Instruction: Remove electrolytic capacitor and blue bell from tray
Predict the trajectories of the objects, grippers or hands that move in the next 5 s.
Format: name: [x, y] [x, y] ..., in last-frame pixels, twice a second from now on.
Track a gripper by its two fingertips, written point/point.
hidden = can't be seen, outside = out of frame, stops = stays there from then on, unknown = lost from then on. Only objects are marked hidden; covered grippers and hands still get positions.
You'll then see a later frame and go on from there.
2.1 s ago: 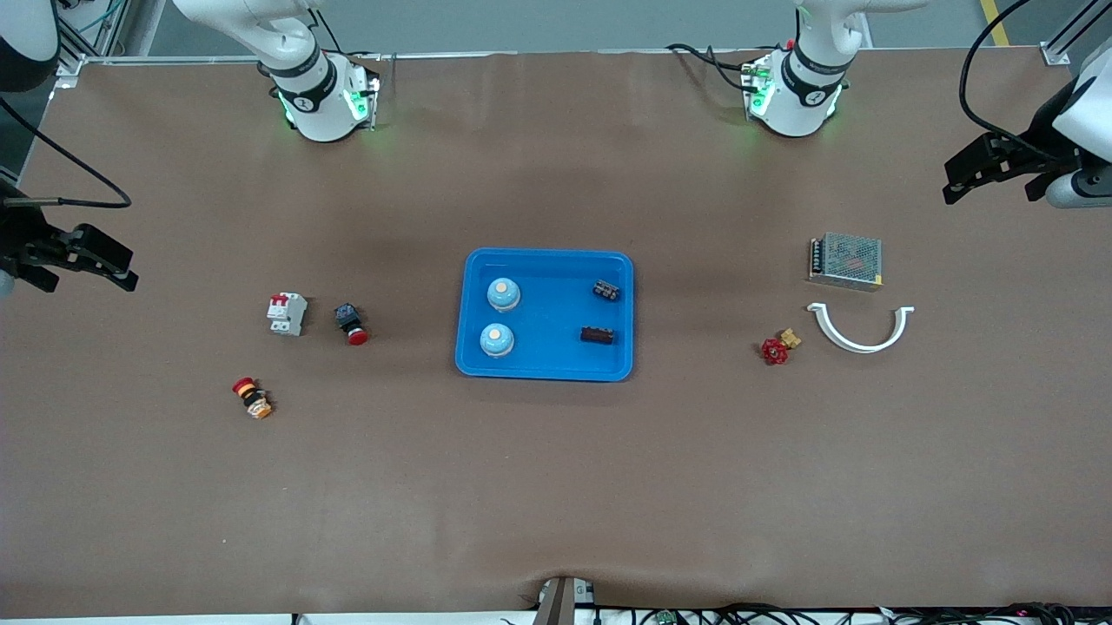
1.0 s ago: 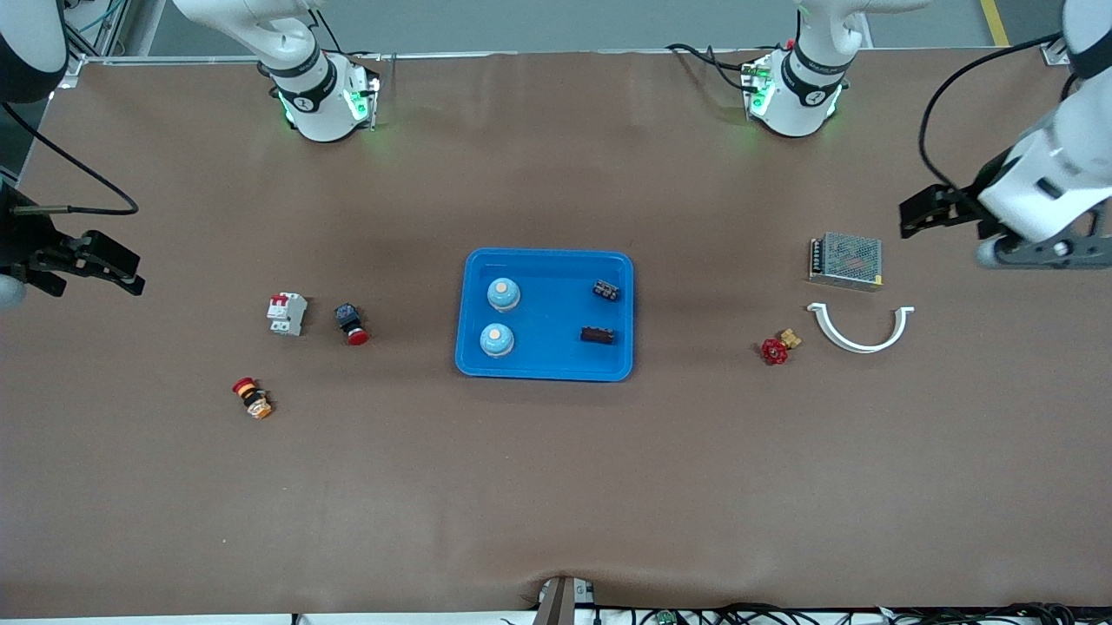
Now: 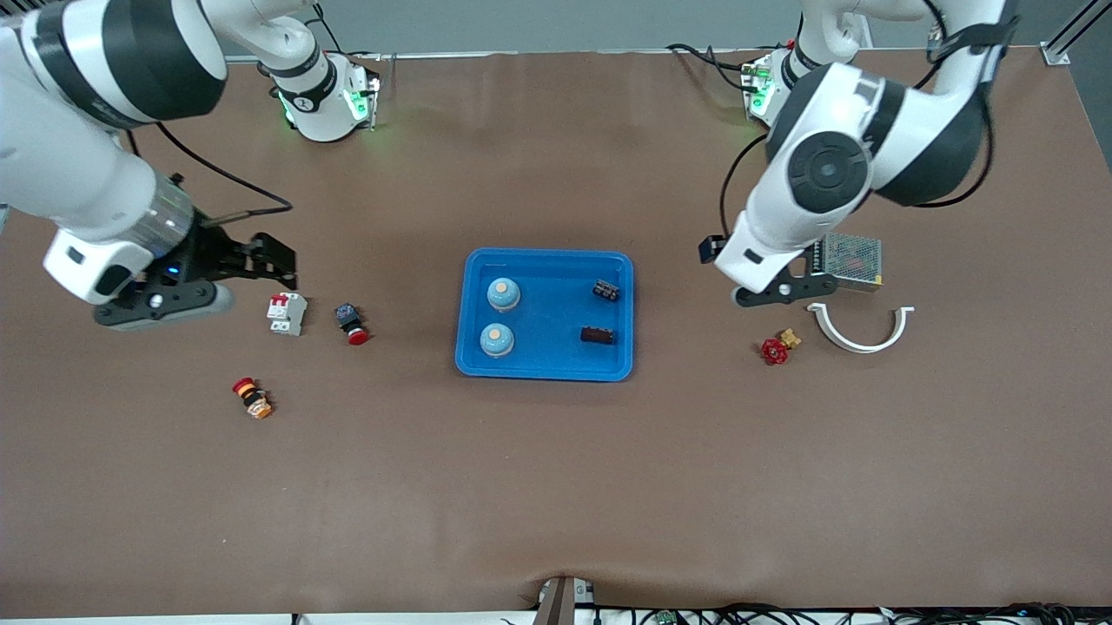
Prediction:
robot's left gripper: [719, 259]/[776, 250] [653, 276]/[700, 255] [615, 294]/[652, 266] [594, 307]/[622, 273] [595, 306]/[614, 281] [599, 303]/[608, 291] [605, 310]/[614, 298] [678, 310]/[691, 299] [768, 320]/[783, 311] [851, 323]/[869, 317] [881, 326]/[899, 321]
robot's right gripper: [225, 299]/[290, 285] [318, 308]/[377, 301] [379, 304]/[434, 301] [404, 310]/[455, 307] [439, 297]/[489, 295] [452, 299]/[499, 295] [463, 296]/[508, 292] [475, 293]/[519, 289] stops

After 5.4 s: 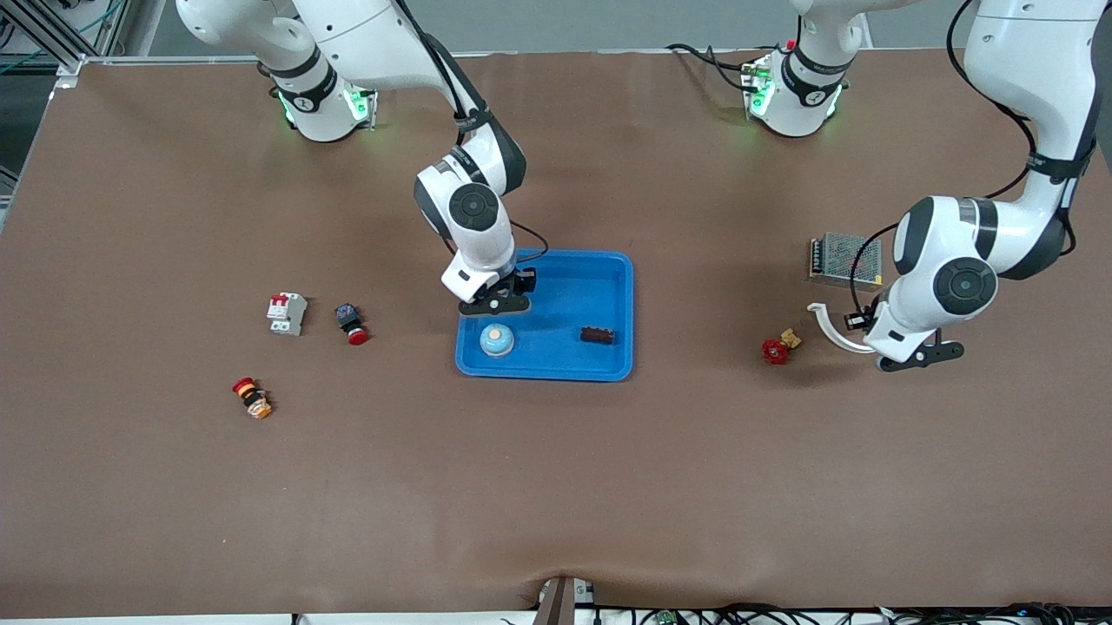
blue bell: hidden hidden hidden hidden hidden hidden [185, 312] [175, 310] [177, 315] [197, 323] [217, 328]
robot's left gripper: [861, 323]/[877, 319] [866, 315]/[881, 312] [860, 314]/[876, 311] [841, 320]/[881, 311] [826, 332]/[873, 317] [789, 342]/[832, 318] [711, 348]/[748, 317] [629, 351]/[657, 315] [596, 352]/[620, 314] [584, 347]/[603, 316] [588, 343]/[600, 324]
robot's right gripper: [489, 298]/[518, 295] [489, 298]/[519, 296] [485, 288]/[516, 286] [418, 289]/[453, 281] [316, 312]/[352, 296] [225, 326]/[257, 302] [161, 323]/[190, 297] [156, 320]/[182, 295] [160, 326]/[187, 302] [188, 336]/[211, 313] [207, 340]/[229, 317]

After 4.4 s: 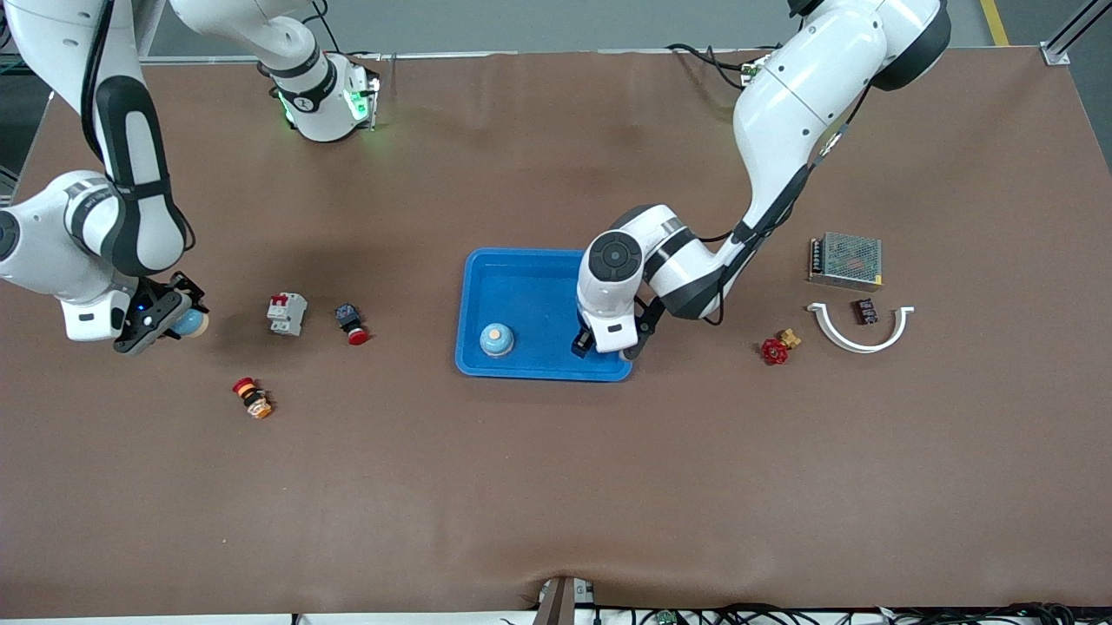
blue bell: [191, 321] [212, 327] [222, 329] [227, 330] [228, 330] [228, 330] [228, 330] [228, 330] hidden [228, 330] [228, 330]
dark brown electrolytic capacitor: hidden hidden hidden hidden hidden [770, 376] [834, 377] [851, 377] [858, 375] stops
robot's left gripper: [584, 348]/[604, 314] [586, 346]/[601, 320] [592, 342]/[599, 330] [613, 346]/[622, 333] [693, 360]/[706, 350] [778, 370]/[792, 361] [844, 372]/[859, 365] [859, 374]/[874, 369] [865, 374]/[879, 369] [859, 378]/[885, 369] [853, 392]/[900, 377]
robot's right gripper: [178, 334]/[203, 310] [204, 340]/[227, 317] [211, 341]/[233, 318] [218, 343]/[239, 320] [213, 347]/[244, 314] [215, 362]/[247, 328] [209, 354]/[245, 320] [217, 351]/[259, 319] [257, 324]/[309, 299] [320, 301]/[376, 287] [367, 302]/[423, 295]

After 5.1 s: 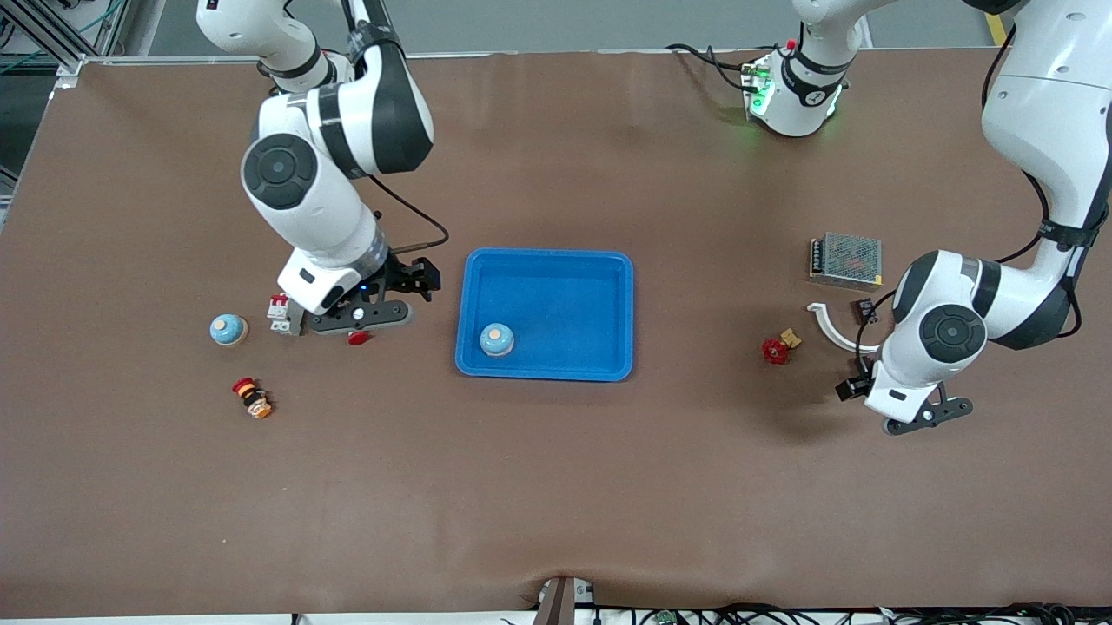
robot's left gripper: [853, 394]/[900, 378] [862, 393]/[912, 372] [882, 363]/[941, 342] [901, 351]/[964, 330] [899, 329]/[964, 312] [924, 278]/[997, 268] [943, 240]/[1018, 231] [952, 227]/[1029, 220] [944, 224]/[1020, 218] stops
robot's right gripper: [372, 303]/[428, 296] [406, 315]/[459, 307] [422, 315]/[473, 308] [443, 322]/[492, 316] [458, 333]/[505, 326] [470, 340]/[516, 332] [474, 342]/[519, 334] [476, 342]/[520, 334] [480, 342]/[523, 333] [487, 342]/[517, 336] [477, 333]/[508, 326]

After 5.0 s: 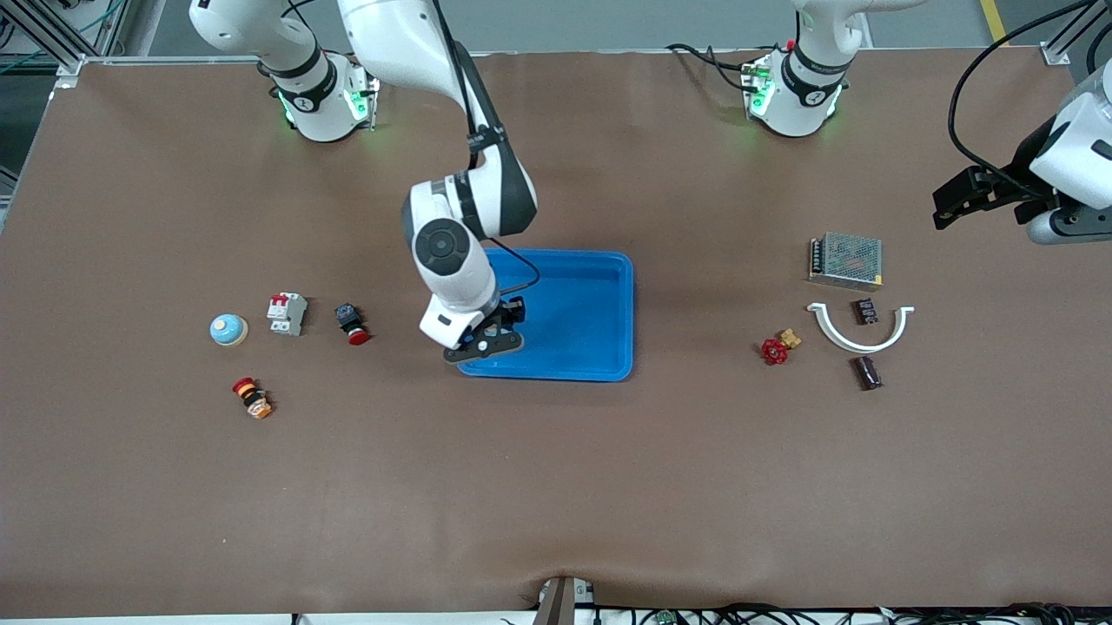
blue bell: hidden hidden hidden [314, 384] [314, 390] [321, 396] [317, 399] stops
robot's right gripper: [478, 333]/[508, 326] [409, 348]/[441, 332] [327, 372]/[357, 350] [295, 388]/[321, 363] [301, 404]/[324, 378] [309, 408]/[329, 381] [307, 412]/[322, 382] [306, 414]/[319, 384] [310, 415]/[322, 385] [309, 419]/[330, 375] [306, 420]/[333, 376]

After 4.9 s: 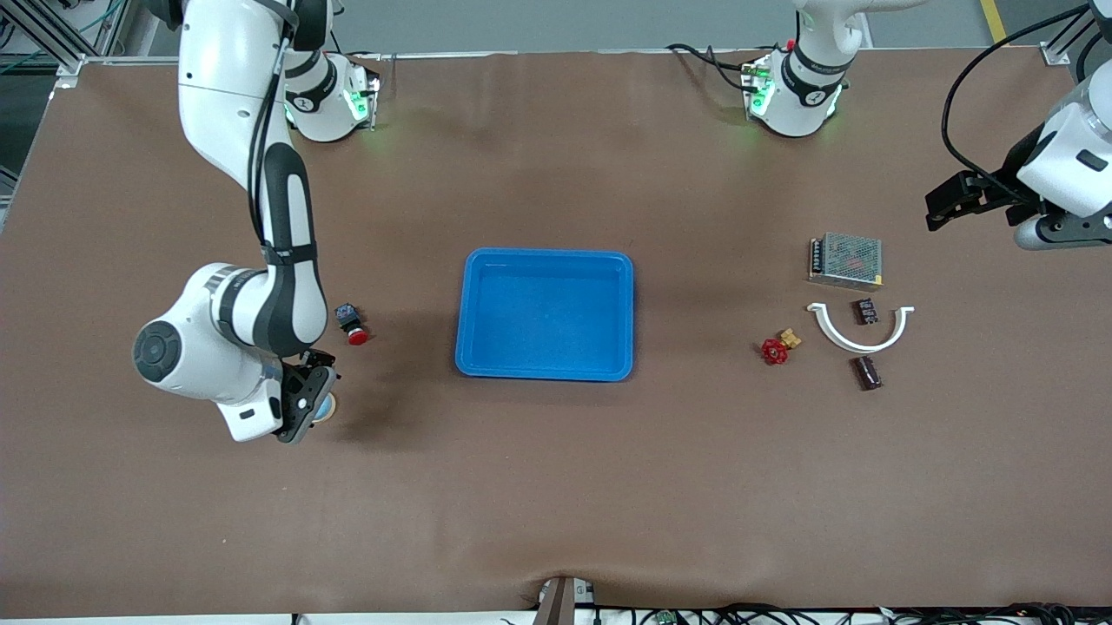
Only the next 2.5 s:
robot's right gripper: [310, 421]/[335, 377] [297, 412]/[335, 371] [310, 345]/[364, 314] [249, 291]/[316, 274] [91, 241]/[170, 233] [20, 232]/[101, 231]

